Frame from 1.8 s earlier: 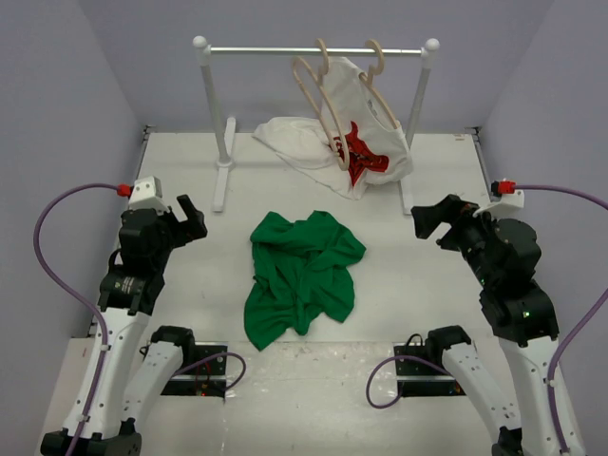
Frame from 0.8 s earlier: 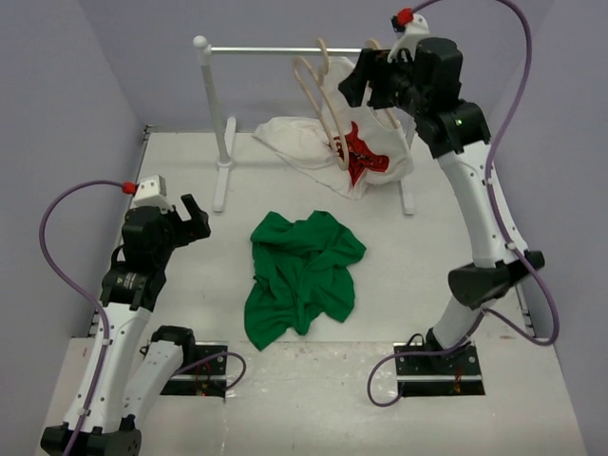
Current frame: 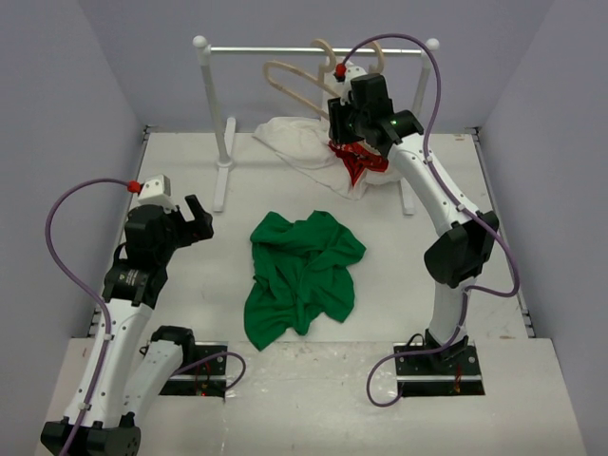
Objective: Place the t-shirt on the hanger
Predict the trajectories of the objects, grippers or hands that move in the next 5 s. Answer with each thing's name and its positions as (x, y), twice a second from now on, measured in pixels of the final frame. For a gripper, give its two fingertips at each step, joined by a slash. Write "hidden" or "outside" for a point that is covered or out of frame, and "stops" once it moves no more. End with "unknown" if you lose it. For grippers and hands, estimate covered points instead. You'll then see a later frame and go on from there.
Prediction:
green t-shirt: (301, 273) (301, 273) (301, 273) (301, 273) (301, 273) (301, 273) (301, 273) (301, 273) (301, 273) (292, 273) (285, 275)
beige plastic hanger: (321, 101) (330, 104) (327, 104) (325, 104) (326, 105) (333, 107) (361, 125) (408, 152) (421, 159) (411, 166) (403, 170)
robot's left gripper: (175, 224)/(209, 216) (176, 223)/(211, 216) (178, 223)/(212, 216) (180, 223)/(214, 217) (180, 223)/(214, 217) (181, 223)/(215, 217) (214, 223)/(244, 220) (294, 237)/(321, 247) (311, 262)/(316, 265) (284, 225)/(284, 225) (252, 257)/(252, 257)
robot's right gripper: (331, 135)/(344, 132) (336, 120)/(351, 116) (342, 117)/(357, 113) (340, 133)/(350, 130) (343, 135)/(344, 134) (350, 130)/(351, 130) (368, 173)/(369, 173) (430, 206)/(432, 206) (431, 213)/(433, 213) (424, 217)/(426, 216) (420, 219)/(421, 219)

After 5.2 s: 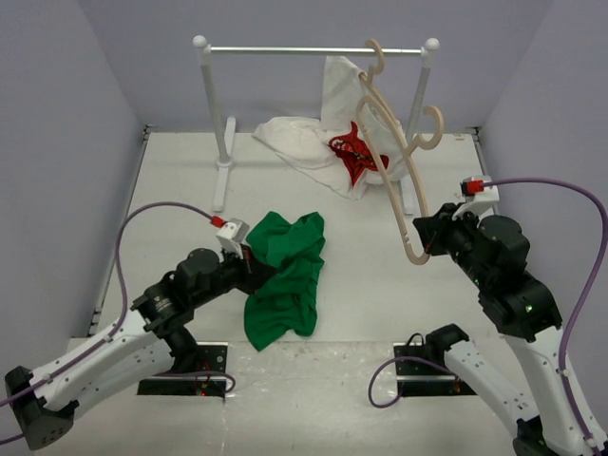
beige plastic hanger: (400, 171) (397, 171) (392, 172) (389, 172) (387, 173) (388, 172) (390, 171) (390, 175) (368, 201) stops
robot's left gripper: (277, 270)/(277, 270) (299, 299)/(313, 313) (276, 245)/(290, 245) (317, 256)/(322, 257) (319, 277)/(331, 284) (317, 225)/(332, 230) (320, 239)/(326, 241) (313, 224)/(313, 224) (295, 197)/(295, 197) (284, 237)/(293, 239) (275, 209)/(286, 210)
robot's right gripper: (416, 219)/(418, 219) (416, 218)/(417, 218) (409, 216)/(411, 215) (406, 215)/(408, 215) (406, 215)/(407, 215) (403, 215)/(405, 215) (409, 214)/(410, 214) (410, 220)/(411, 220) (395, 239)/(396, 238) (396, 239)/(397, 239) (394, 235)/(395, 235)

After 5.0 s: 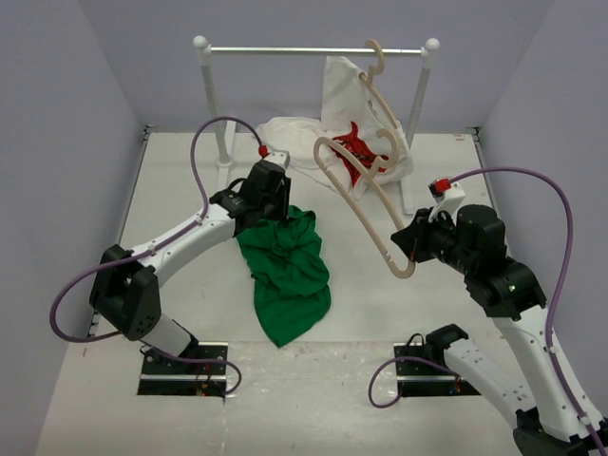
green t-shirt: (287, 269) (287, 269) (287, 269) (285, 266) (285, 265) (284, 262) (280, 247) (278, 240) (280, 229) (285, 226) (289, 237)
beige plastic hanger: (369, 199) (367, 199) (357, 205) (346, 215) (338, 223) (325, 221) (304, 197) (299, 192) (304, 188) (313, 188) (317, 202)
robot's left gripper: (276, 208)/(287, 210) (273, 226)/(284, 228) (278, 225)/(278, 225) (273, 189)/(273, 189) (274, 188)/(274, 188) (279, 184)/(279, 184) (289, 170)/(289, 170) (308, 176)/(308, 176) (311, 175)/(314, 177) (233, 107)/(278, 135) (289, 119)/(302, 167)
robot's right gripper: (394, 235)/(395, 235) (393, 236)/(394, 235) (386, 240)/(388, 240) (378, 249)/(380, 248) (371, 254)/(372, 254) (359, 251)/(360, 250) (348, 228)/(349, 228) (342, 230)/(343, 230) (341, 214)/(341, 214) (350, 221)/(351, 221) (367, 226)/(368, 225)

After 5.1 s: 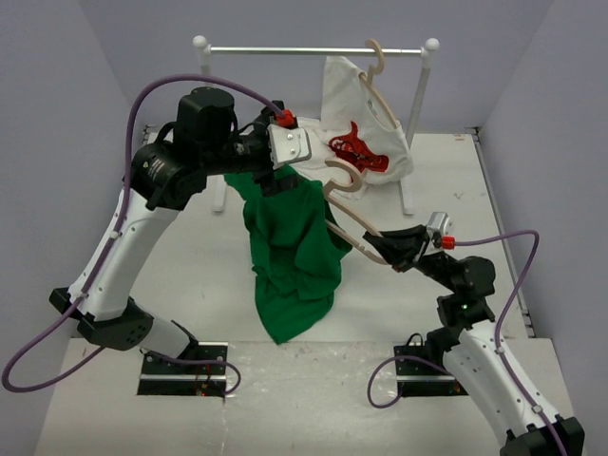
green t-shirt: (290, 241) (284, 248) (281, 253) (280, 254) (279, 253) (282, 251) (311, 239) (336, 229) (341, 232) (345, 232) (334, 235)
beige plastic hanger: (318, 207) (313, 213) (310, 214) (307, 201) (304, 194) (307, 190) (309, 191) (315, 192) (324, 193) (329, 195) (320, 202)
robot's left gripper: (297, 133)/(305, 177) (295, 174)/(297, 206) (295, 204)/(295, 205) (286, 198)/(287, 199) (284, 194)/(284, 194) (288, 192)/(289, 193) (289, 197)/(289, 198) (293, 199)/(294, 200) (307, 197)/(308, 198) (309, 196)/(310, 197) (295, 210)/(295, 211)
robot's right gripper: (365, 233)/(366, 232) (364, 239)/(364, 238) (367, 237)/(367, 236) (392, 213)/(417, 209) (340, 227)/(352, 231) (333, 227)/(333, 227) (410, 174)/(410, 174) (411, 158)/(411, 158) (390, 165)/(390, 165) (367, 176)/(368, 175) (378, 189)/(402, 186)

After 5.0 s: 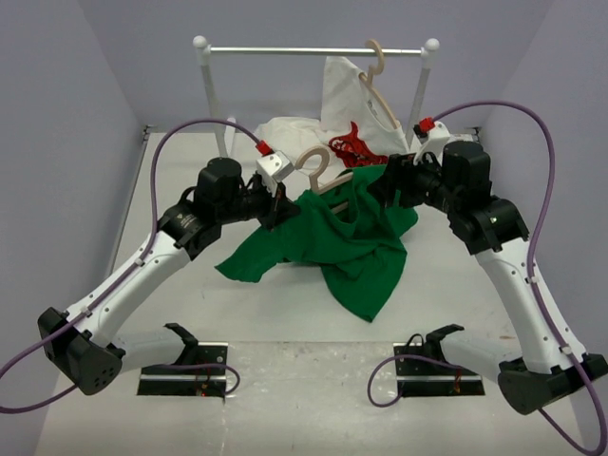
green t-shirt: (335, 236) (324, 225) (321, 219) (320, 220) (321, 226) (327, 242) (347, 253) (346, 252) (350, 249) (373, 247) (373, 247)
beige plastic hanger: (321, 202) (305, 193) (303, 188) (302, 191) (305, 196) (322, 211) (334, 227) (336, 227) (344, 221) (372, 216) (376, 213)
robot's left gripper: (299, 208)/(299, 209) (285, 204)/(285, 204) (283, 196)/(283, 197) (279, 199)/(280, 200) (278, 205)/(279, 205) (299, 217)/(299, 218) (309, 229)/(309, 230) (310, 230)/(310, 231) (282, 191)/(298, 224) (253, 191)/(275, 212) (259, 198)/(277, 217)
robot's right gripper: (370, 186)/(393, 182) (377, 214)/(401, 207) (376, 188)/(386, 185) (398, 170)/(404, 169) (389, 164)/(415, 158) (365, 203)/(378, 171) (335, 209)/(332, 185) (325, 189)/(325, 188) (340, 177)/(340, 176) (372, 171)/(372, 170) (376, 168)/(376, 167)

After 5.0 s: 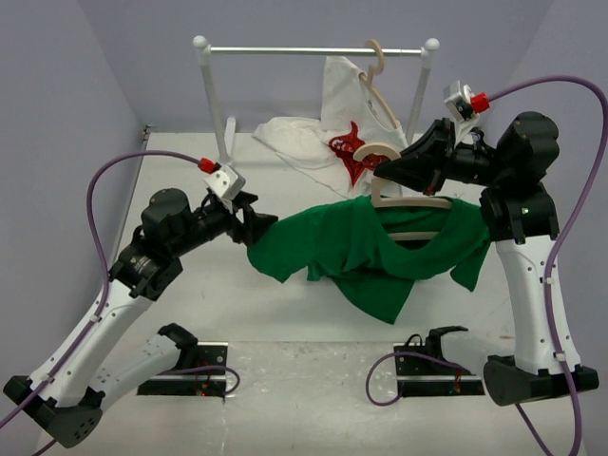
green t-shirt: (373, 247) (378, 243) (384, 241) (386, 243) (374, 241) (366, 240) (368, 230) (352, 243) (349, 250) (342, 246) (329, 242)
beige plastic hanger: (376, 213) (378, 205) (380, 199) (381, 200) (379, 203) (376, 205) (374, 179) (357, 192) (352, 202) (341, 197) (315, 199)
robot's left gripper: (259, 198)/(277, 217) (233, 192)/(262, 216) (269, 215)/(285, 236) (267, 214)/(267, 214) (223, 194)/(223, 194) (213, 194)/(213, 194) (214, 129)/(250, 158) (350, 164)/(348, 191) (361, 180)/(361, 180) (343, 171)/(343, 171) (327, 180)/(327, 181)
robot's right gripper: (376, 168)/(376, 167) (379, 157)/(380, 156) (383, 155)/(384, 154) (388, 155)/(388, 154) (390, 160)/(391, 159) (391, 168)/(391, 167) (385, 135)/(385, 134) (360, 149)/(360, 148) (354, 158)/(354, 156) (370, 183)/(384, 146) (382, 215)/(391, 186)

